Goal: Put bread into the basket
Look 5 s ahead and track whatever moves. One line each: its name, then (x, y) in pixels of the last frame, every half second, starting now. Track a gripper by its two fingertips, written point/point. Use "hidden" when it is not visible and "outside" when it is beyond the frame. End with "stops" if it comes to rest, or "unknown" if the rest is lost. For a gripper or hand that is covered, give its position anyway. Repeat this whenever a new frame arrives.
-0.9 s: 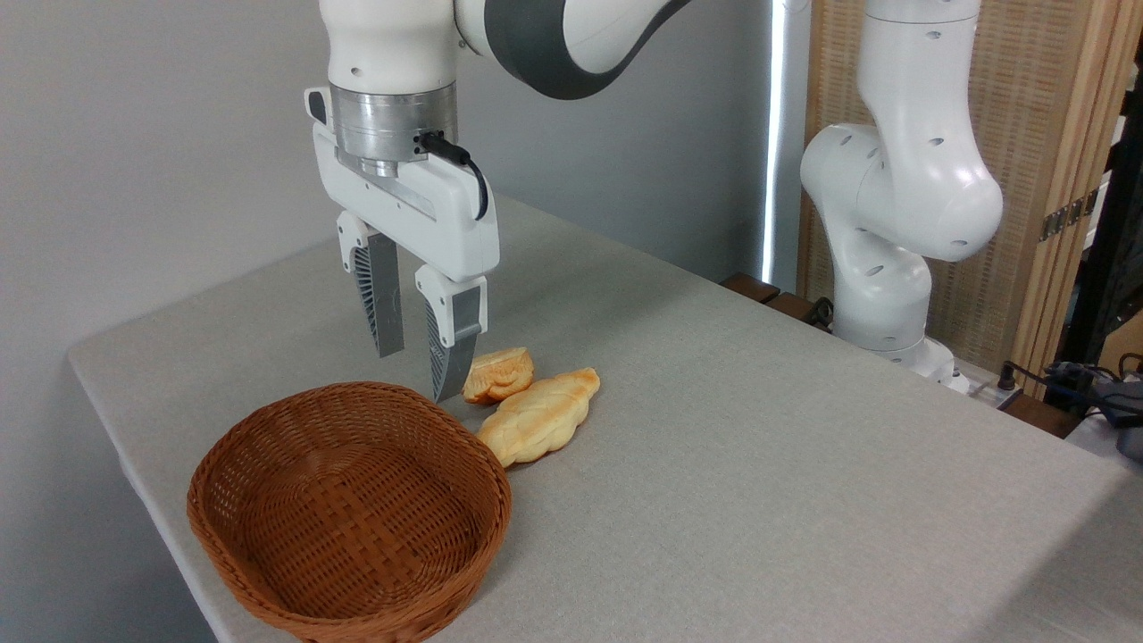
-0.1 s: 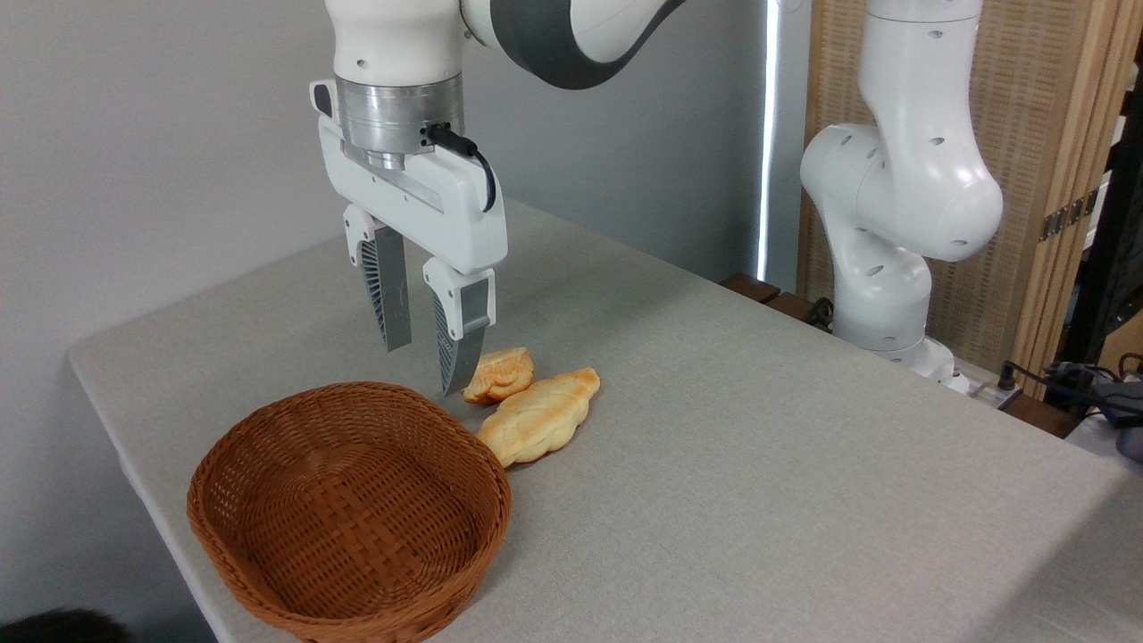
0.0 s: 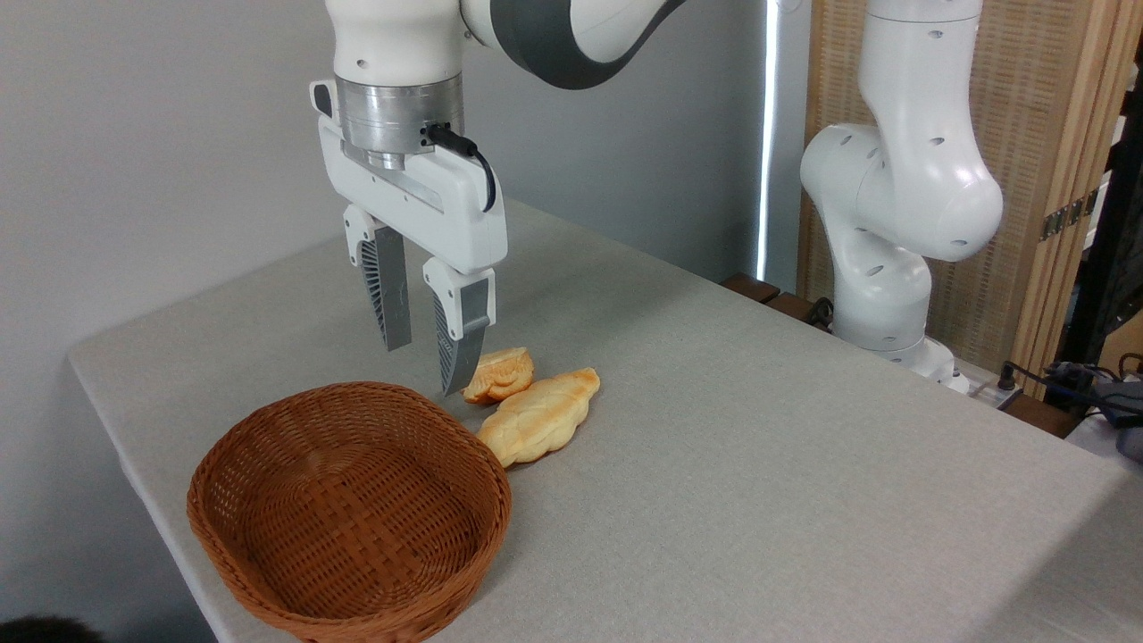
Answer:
robot gripper: (398, 347)/(454, 393) (420, 343)/(475, 388) (450, 348)/(500, 388) (471, 368)/(530, 404) (473, 383)/(534, 419) (475, 399)/(537, 434) (478, 412)/(540, 448) (484, 418)/(541, 454) (488, 422)/(540, 457) (493, 417)/(541, 452) (502, 407)/(544, 438)

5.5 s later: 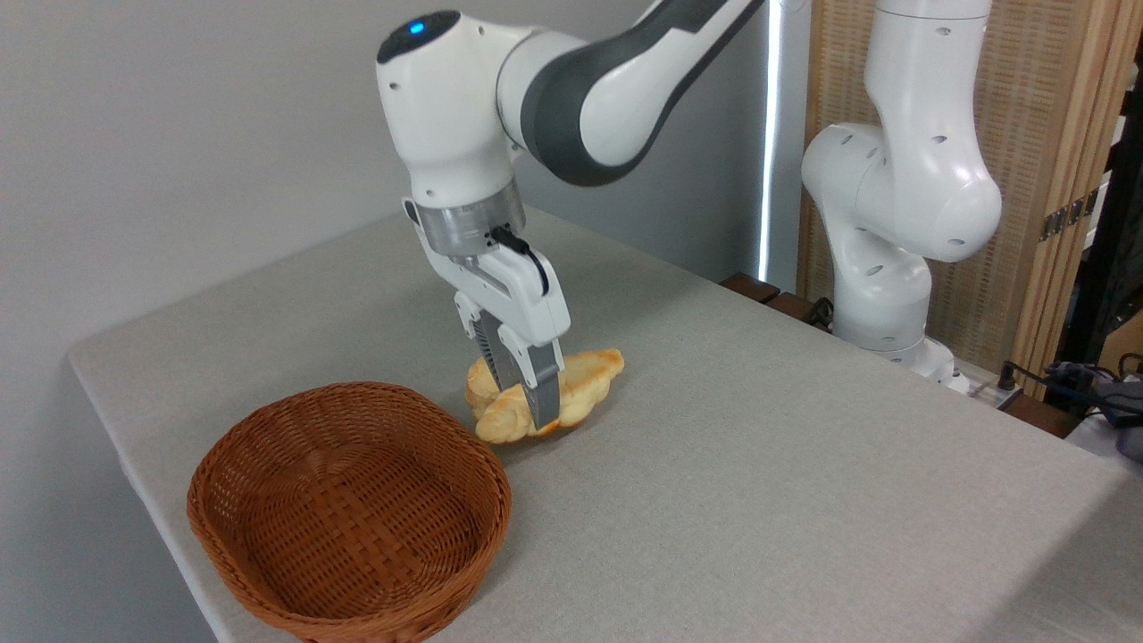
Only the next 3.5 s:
long golden bread: (548, 395) (520, 373) (439, 375) (357, 425) (358, 455) (359, 475) (350, 500) (361, 516)
robot gripper: (511, 397)/(546, 425) (480, 366)/(513, 398) (400, 361)/(430, 397) (321, 405)/(348, 445) (320, 441)/(348, 483) (320, 466)/(348, 509) (311, 461)/(352, 514) (300, 452)/(339, 507)

